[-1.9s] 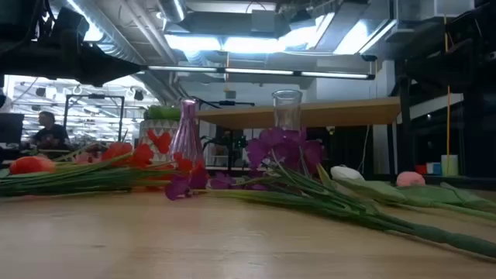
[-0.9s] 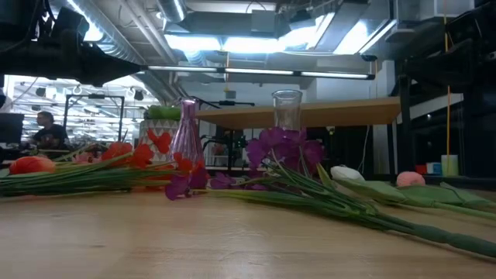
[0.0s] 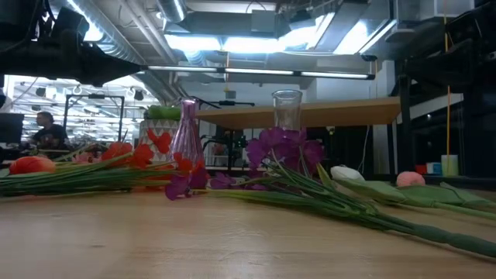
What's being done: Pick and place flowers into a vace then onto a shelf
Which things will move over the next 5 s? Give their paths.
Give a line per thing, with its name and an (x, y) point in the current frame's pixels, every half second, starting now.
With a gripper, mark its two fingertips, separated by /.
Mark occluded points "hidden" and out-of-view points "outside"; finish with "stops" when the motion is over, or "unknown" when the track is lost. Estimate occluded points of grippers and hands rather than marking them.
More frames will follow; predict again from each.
robot's left gripper: (140, 69)/(140, 69) (140, 69)/(140, 69) (140, 69)/(140, 69) (140, 69)/(140, 69) (140, 69)/(140, 69) (140, 69)/(140, 69) (140, 69)/(140, 69) (140, 69)/(140, 69) (140, 69)/(140, 69) (140, 69)/(140, 69) (136, 50)/(136, 50)
robot's right gripper: (408, 65)/(406, 66) (408, 65)/(406, 66) (408, 65)/(406, 66) (408, 65)/(406, 66) (408, 65)/(406, 66) (408, 65)/(405, 67) (407, 66)/(406, 67) (411, 64)/(410, 64) (418, 58)/(418, 59) (410, 65)/(410, 65) (410, 47)/(410, 47)

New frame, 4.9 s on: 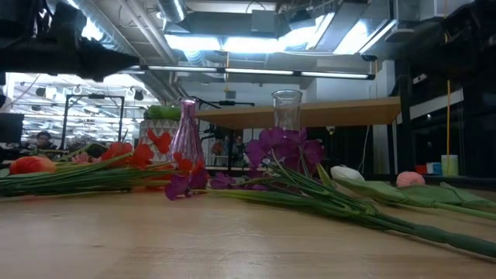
robot's left gripper: (139, 60)/(139, 60) (138, 63)/(138, 63) (158, 53)/(158, 53) (164, 46)/(164, 46) (169, 45)/(169, 45) (170, 40)/(170, 40) (170, 42)/(170, 42) (172, 46)/(172, 46) stops
robot's right gripper: (410, 53)/(410, 53) (390, 50)/(390, 50) (386, 19)/(386, 19) (395, 48)/(395, 48) (414, 42)/(414, 42) (466, 92)/(466, 92) (459, 125)/(462, 128) (454, 129)/(470, 140) (472, 198)/(494, 199) (454, 207)/(481, 210) (456, 208)/(476, 210)

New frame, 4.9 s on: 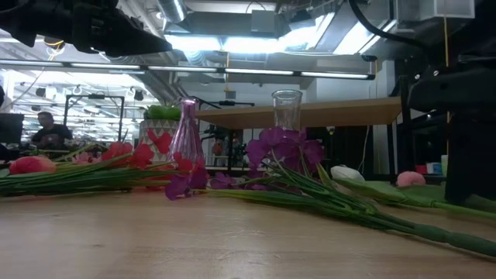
pink tulip: (447, 197) (436, 196) (418, 151) (398, 95) (380, 51) (374, 52) (368, 52) (354, 39) (332, 19) (302, 11) (291, 17)
robot's left gripper: (172, 47)/(172, 47) (172, 47)/(172, 47) (172, 54)/(172, 54) stops
robot's right gripper: (451, 207)/(476, 210) (470, 209)/(471, 209) (469, 146)/(470, 147) (411, 80)/(411, 80) (376, 52)/(376, 52) (355, 55)/(355, 55) (351, 38)/(351, 38) outside outside outside outside

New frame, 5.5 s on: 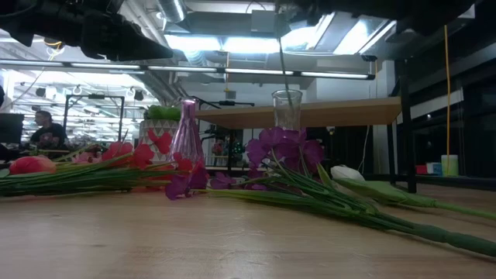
pink tulip: (280, 23) (288, 36) (285, 48) (280, 62) (281, 62) (275, 68) stops
clear glass vase: (288, 138) (288, 138) (288, 138) (289, 138) (301, 138) stops
robot's left gripper: (173, 54)/(173, 54) (173, 54)/(173, 54) (173, 54)/(173, 54) (173, 54)/(173, 54) (173, 54)/(173, 54) (173, 54)/(173, 54) (173, 54)/(173, 54) (172, 53)/(172, 53) (172, 50)/(172, 50) (160, 51)/(160, 51) (149, 38)/(149, 38)
robot's right gripper: outside (282, 3)/(282, 3) (279, 29)/(279, 29) (272, 52)/(272, 52) (274, 45)/(274, 49) (274, 49)/(275, 57) (288, 38)/(288, 48) (295, 32)/(295, 34) (332, 4)/(332, 4) (370, 26)/(370, 26) (397, 40)/(397, 40)

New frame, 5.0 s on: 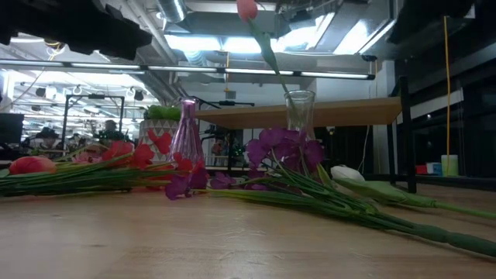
white tulip: (401, 195) (401, 195) (401, 195) (401, 195) (401, 195) (400, 195) (399, 185) (404, 139) (409, 93) (401, 72) (386, 67)
robot's left gripper: (149, 38)/(149, 38) (147, 37)/(147, 37) (147, 37)/(147, 37) (147, 37)/(147, 37) (147, 37)/(147, 37) (147, 37)/(147, 37) (147, 37)/(147, 37) (148, 38)/(148, 38) (147, 44)/(147, 44) (160, 42)/(160, 42) (170, 50)/(170, 50)
robot's right gripper: (397, 40)/(397, 40) (410, 81)/(411, 82) (411, 102)/(423, 110) (409, 154)/(424, 162) (409, 176)/(424, 182) (400, 209)/(418, 207) (405, 207)/(410, 206) (434, 171)/(435, 171) (447, 110)/(447, 110) (417, 63)/(417, 63) (370, 57)/(370, 57)

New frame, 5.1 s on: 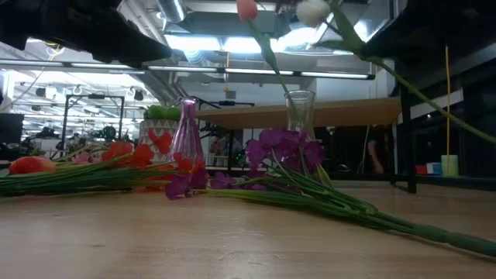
white tulip: (383, 66) (362, 48) (342, 31) (321, 17) (301, 18) (297, 28) (302, 39) (300, 57) (295, 67) (294, 78) (292, 93)
robot's right gripper: (363, 50)/(363, 50) (353, 29)/(353, 29) outside outside outside outside (305, 9)/(305, 9) (292, 40)/(292, 41) (289, 50)/(290, 52) (288, 51)/(290, 56) (291, 51)/(293, 57)

